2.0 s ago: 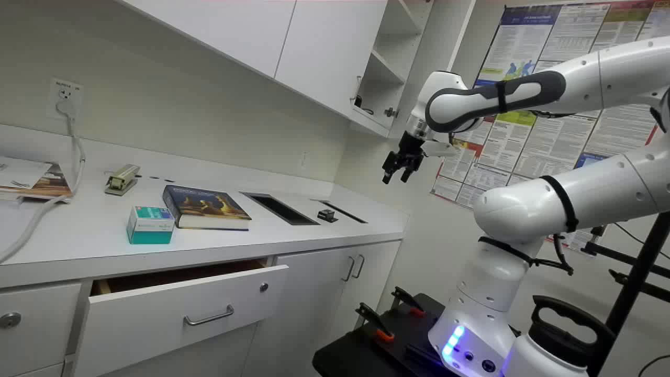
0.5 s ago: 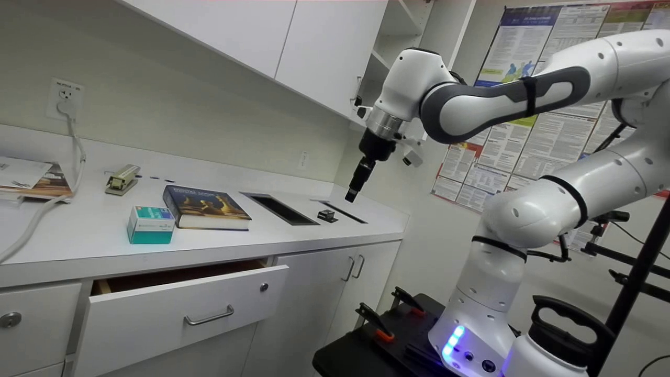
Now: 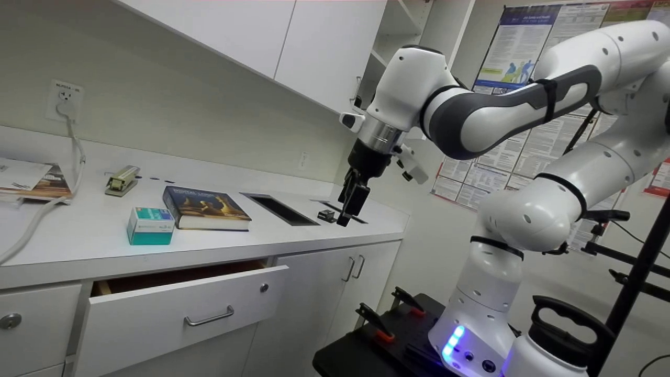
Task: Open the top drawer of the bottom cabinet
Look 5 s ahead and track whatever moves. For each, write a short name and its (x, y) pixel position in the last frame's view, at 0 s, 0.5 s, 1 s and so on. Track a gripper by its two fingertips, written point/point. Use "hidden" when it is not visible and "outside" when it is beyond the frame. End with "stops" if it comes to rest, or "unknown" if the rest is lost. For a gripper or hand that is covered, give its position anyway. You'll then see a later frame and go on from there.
gripper: (340, 202)/(340, 223) (337, 200)/(336, 221) (303, 221)/(313, 252) (266, 272)/(285, 314) (219, 314)/(231, 367) (206, 316)/(213, 372) (212, 303)/(216, 357) (222, 307)/(212, 358) (225, 303)/(214, 353) (233, 295)/(222, 340) (220, 306)/(210, 349)

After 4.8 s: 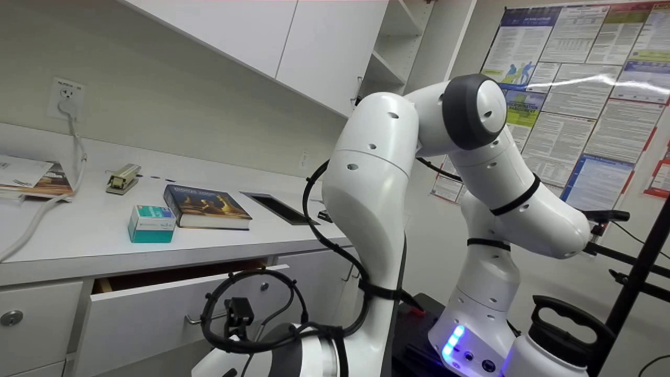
white wooden drawer with metal handle: (182, 312) (182, 312) (182, 312) (182, 312) (182, 312) (182, 312) (182, 312) (182, 312) (191, 317) (203, 324) (213, 329)
dark red pen: hidden hidden hidden hidden hidden hidden hidden hidden hidden (197, 329) (213, 353)
gripper: (229, 305)/(218, 349) (215, 301)/(204, 342) (215, 303)/(204, 344) (213, 305)/(202, 345) (205, 301)/(194, 340) (205, 296)/(193, 332) (202, 304)/(197, 319) (200, 314)/(199, 318) (212, 330)/(211, 334) (236, 361)/(234, 365) outside

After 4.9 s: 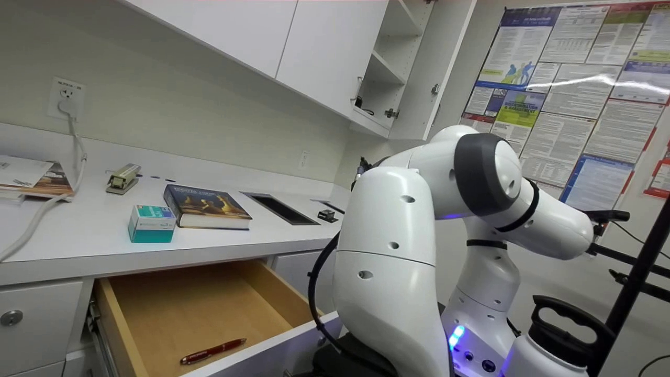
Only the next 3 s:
gripper: outside outside outside (263, 366)/outside (256, 315)/outside (256, 268)/(234, 312) (270, 231)/(252, 259)

